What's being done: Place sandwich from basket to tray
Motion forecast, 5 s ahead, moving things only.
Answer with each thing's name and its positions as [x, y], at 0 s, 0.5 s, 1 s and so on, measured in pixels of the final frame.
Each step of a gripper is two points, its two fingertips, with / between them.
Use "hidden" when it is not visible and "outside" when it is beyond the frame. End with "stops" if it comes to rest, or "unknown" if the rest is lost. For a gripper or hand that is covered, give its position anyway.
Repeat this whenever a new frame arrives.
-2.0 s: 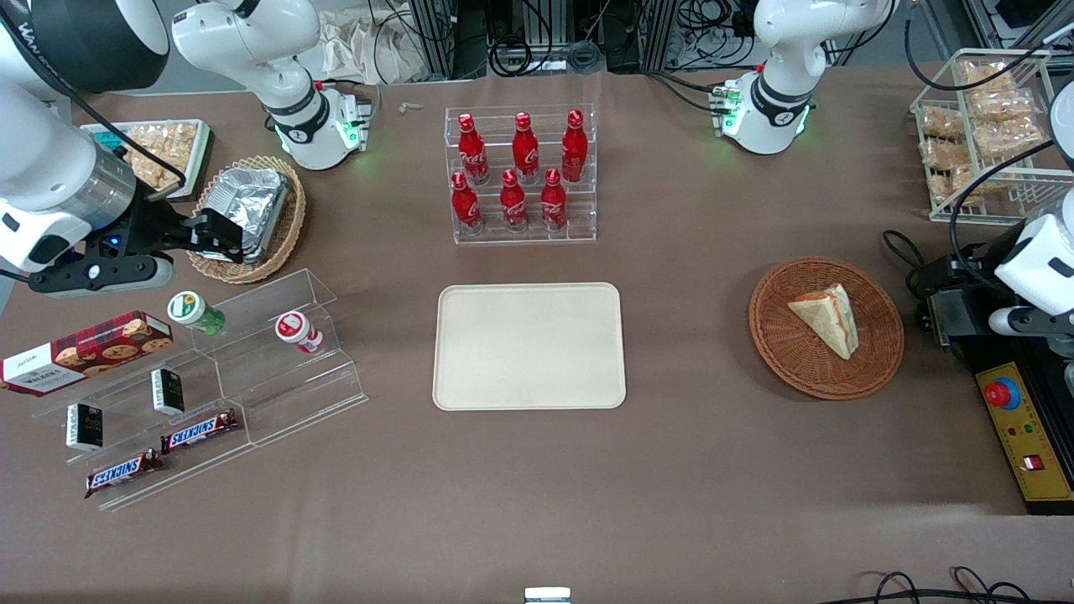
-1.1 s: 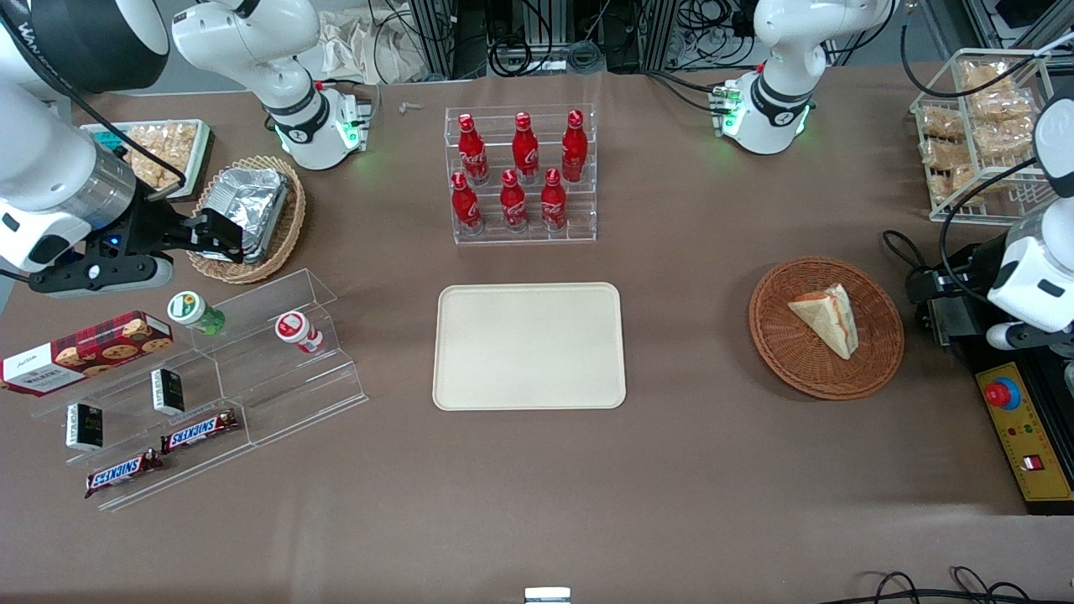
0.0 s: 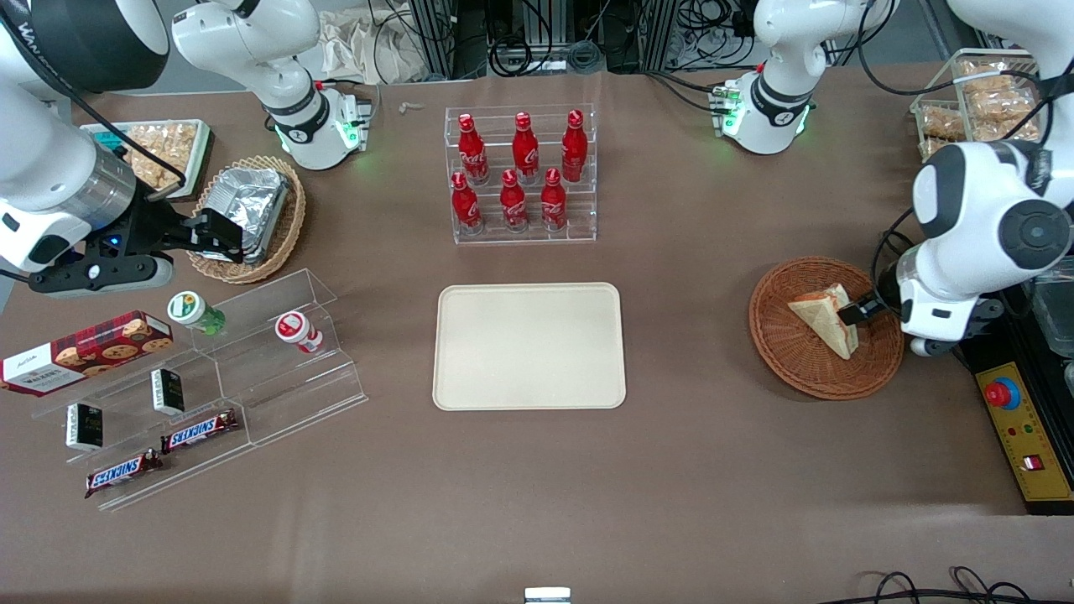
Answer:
triangular wrapped sandwich: [827, 319] [827, 319] [827, 319] [827, 319] [827, 319] [827, 319] [829, 319] [851, 322] [889, 329] [918, 338] [910, 347]
gripper: [846, 316]/[888, 288] [830, 309]/[869, 283] [822, 312]/[859, 286] [812, 316]/[847, 292] [806, 319]/[838, 296] [813, 315]/[827, 305] [816, 313]/[825, 307] [837, 314]/[845, 309] [876, 321]/[884, 315] [903, 327]/[911, 321] [892, 335]/[901, 329]

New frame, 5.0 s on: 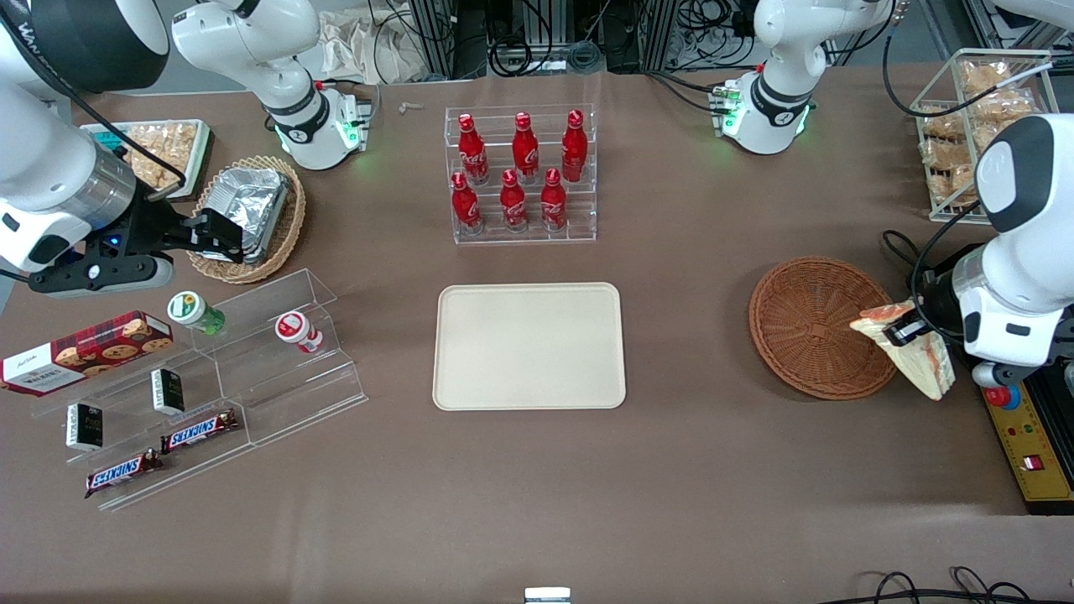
triangular wrapped sandwich: [910, 347] [869, 348] [799, 346] [731, 352] [657, 352] [613, 342] stops
gripper: [892, 335]/[901, 329] [856, 337]/[865, 332] [789, 335]/[798, 329] [719, 341]/[732, 336] [643, 331]/[657, 329] [609, 322]/[621, 323] [599, 324]/[612, 325] [585, 322]/[626, 327] [588, 329]/[631, 333] [595, 339]/[641, 339] [647, 374]/[697, 352]

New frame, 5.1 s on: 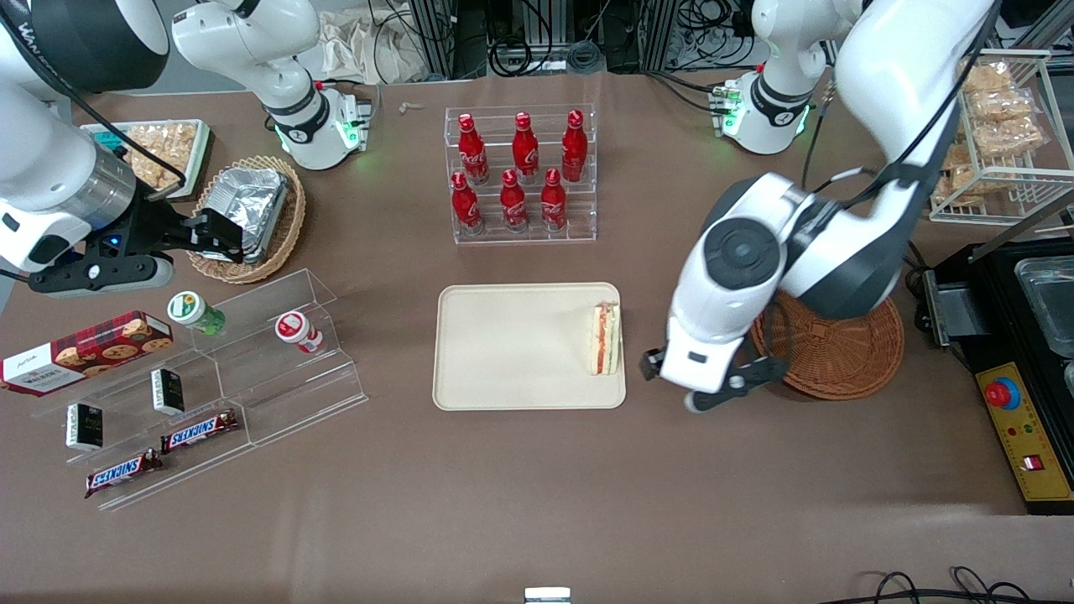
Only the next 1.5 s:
gripper: [661, 375]/[712, 351] [736, 362]/[786, 331] [800, 337]/[853, 311] [865, 300]/[922, 285]

